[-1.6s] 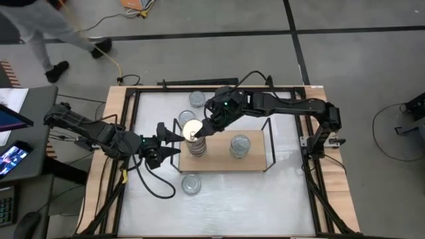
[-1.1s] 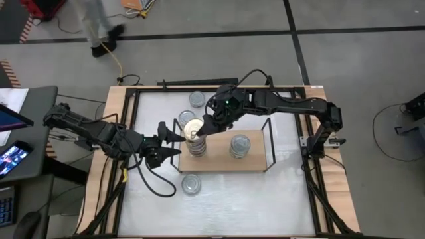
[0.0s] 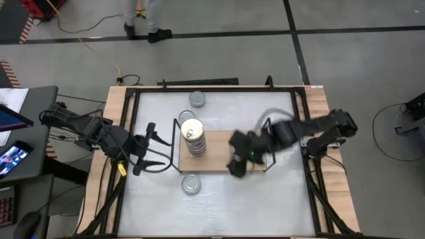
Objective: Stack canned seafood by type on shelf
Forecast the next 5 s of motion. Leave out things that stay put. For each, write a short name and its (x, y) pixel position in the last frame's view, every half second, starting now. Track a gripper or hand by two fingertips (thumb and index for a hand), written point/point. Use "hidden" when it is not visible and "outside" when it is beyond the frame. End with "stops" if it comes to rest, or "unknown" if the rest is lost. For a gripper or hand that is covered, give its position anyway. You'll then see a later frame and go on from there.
robot's left gripper: (171, 146)/(166, 163) (171, 147)/(169, 164) (168, 160)/(166, 177) (162, 183)/(157, 200) (162, 190)/(156, 206) (173, 192)/(167, 207) (186, 193)/(181, 207) (189, 194)/(185, 205) (188, 196)/(184, 207) (189, 190)/(185, 201) (188, 187)/(185, 194)
robot's right gripper: (227, 165)/(234, 153) (219, 200)/(224, 184) (204, 209)/(208, 194) (188, 217)/(192, 201) (193, 210)/(198, 195) (209, 177)/(216, 163) (225, 137)/(238, 126) (234, 136)/(247, 127) (236, 149)/(248, 139) stops

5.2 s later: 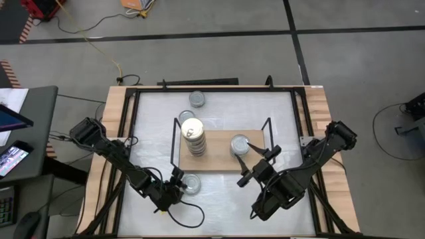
silver seafood can: (191, 184) (188, 186) (186, 189) (187, 191) (188, 187) (189, 185) (189, 186) (189, 183) (192, 183) (206, 187) (224, 175)
robot's left gripper: (187, 187)/(185, 193) (183, 192)/(183, 192) (181, 196)/(181, 196) (177, 214)/(177, 214) (179, 206)/(181, 214) (183, 192)/(190, 201) (187, 191)/(195, 200) (182, 183)/(192, 191) (187, 182)/(191, 186) (200, 194)/(201, 200) (217, 172)/(216, 177)
robot's right gripper: (236, 153)/(248, 142) (236, 153)/(248, 142) (236, 153)/(247, 142) (236, 153)/(247, 142) (235, 152)/(247, 141) (239, 142)/(251, 131) (243, 143)/(255, 132) (246, 154)/(257, 142) (246, 155)/(257, 142) (248, 160)/(258, 147) (263, 160)/(273, 144)

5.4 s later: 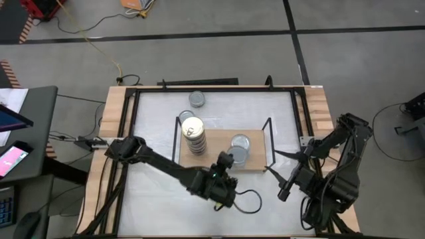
silver seafood can: (237, 156) (240, 145) (240, 145) (241, 144) stops
robot's left gripper: (232, 156)/(230, 160) (235, 144)/(232, 148) (236, 141)/(232, 149) (237, 139)/(232, 149) (237, 139)/(234, 150) (244, 139)/(243, 153) (245, 139)/(244, 153) (238, 140)/(239, 157) (212, 123)/(214, 140) (188, 93)/(194, 107) (187, 89)/(193, 101)
robot's right gripper: (266, 165)/(275, 149) (271, 173)/(278, 156) (271, 173)/(278, 156) (271, 173)/(278, 156) (270, 173)/(278, 156) (269, 171)/(277, 154) (269, 171)/(277, 154) (268, 170)/(276, 154) (264, 163)/(273, 148) (255, 140)/(267, 127) (251, 111)/(264, 102)

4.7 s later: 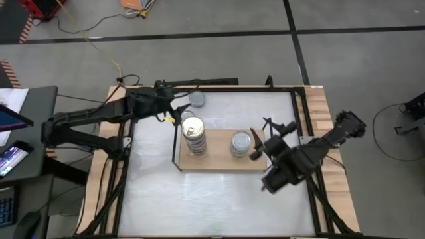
hand on the right: outside outside outside outside (268, 238)/(274, 231) (276, 230)/(282, 221) outside outside outside outside outside
robot's left gripper: (184, 91)/(191, 104) (185, 84)/(191, 94) (191, 76)/(196, 85) (191, 83)/(195, 90) (194, 92)/(198, 98) (194, 92)/(198, 99) (190, 92)/(196, 98) (191, 91)/(196, 98) (187, 95)/(191, 97) (188, 99)/(190, 101) (186, 105)/(186, 105)
robot's right gripper: (251, 127)/(263, 117) (256, 101)/(269, 93) (245, 87)/(253, 77) (229, 82)/(236, 72) (231, 83)/(236, 72) (236, 77)/(241, 67) (250, 73)/(255, 65) (245, 76)/(249, 67) stops

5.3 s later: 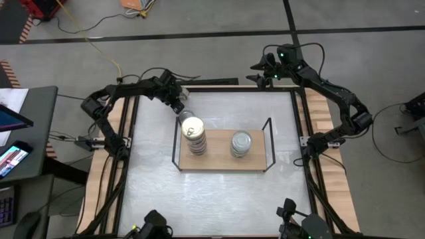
silver seafood can: (182, 95) (181, 94) (188, 95) stops
hand on the right: outside outside (276, 233)/(281, 226) (255, 237)/(262, 231) (226, 234)/(234, 226) (211, 234)/(219, 226) (203, 234)/(210, 225) (205, 229)/(213, 220) (210, 227)/(218, 217) (219, 227)/(228, 216) (231, 226)/(240, 216)
robot's left gripper: (181, 105)/(181, 105) (177, 90)/(178, 92) (179, 80)/(182, 90) (182, 91)/(185, 97) (177, 92)/(180, 96) (178, 92)/(181, 97) (172, 89)/(176, 94) (171, 89)/(175, 94) (171, 88)/(175, 93) (173, 93)/(176, 98) (180, 84)/(182, 90)
robot's right gripper: (245, 77)/(249, 68) (244, 77)/(248, 68) (241, 80)/(245, 71) (226, 89)/(229, 78) (205, 89)/(208, 79) (195, 94)/(199, 86) (187, 97)/(191, 88) (191, 95)/(195, 86) (194, 95)/(197, 86) (204, 92)/(206, 82) (215, 88)/(218, 78)

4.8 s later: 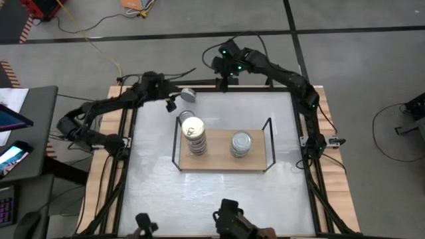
silver seafood can: (189, 95) (189, 96) (189, 95) (189, 95) (191, 98) (189, 99) (193, 82) (200, 71) (211, 73) (220, 75) (226, 76)
hand on the left: (145, 236)/(139, 228) (157, 229)/(148, 216) (163, 225)/(154, 210) (168, 224)/(158, 208) (169, 225)/(160, 210) (167, 225)/(158, 210) (166, 221)/(154, 205) (166, 232)/(156, 218) outside outside outside
hand on the right: (230, 226)/(240, 215) (232, 227)/(241, 216) (233, 227)/(242, 217) (233, 228)/(243, 218) (233, 230)/(243, 220) (234, 231)/(245, 221) (250, 230)/(260, 219) (260, 224)/(271, 212) outside outside outside
robot's left gripper: (179, 88)/(181, 93) (184, 81)/(187, 90) (188, 83)/(188, 94) (190, 87)/(190, 97) (191, 92)/(190, 99) (189, 94)/(188, 98) (194, 77)/(193, 82) (200, 67)/(199, 72) (213, 68)/(213, 73) (217, 70)/(217, 75) (220, 71)/(219, 77)
robot's right gripper: (211, 83)/(214, 73) (214, 88)/(215, 78) (215, 86)/(216, 76) (214, 89)/(213, 79) (214, 91)/(213, 81) (215, 93)/(214, 84) (224, 89)/(224, 80) (229, 83)/(230, 75) (226, 84)/(226, 73) (220, 83)/(221, 71) (222, 81)/(223, 75)

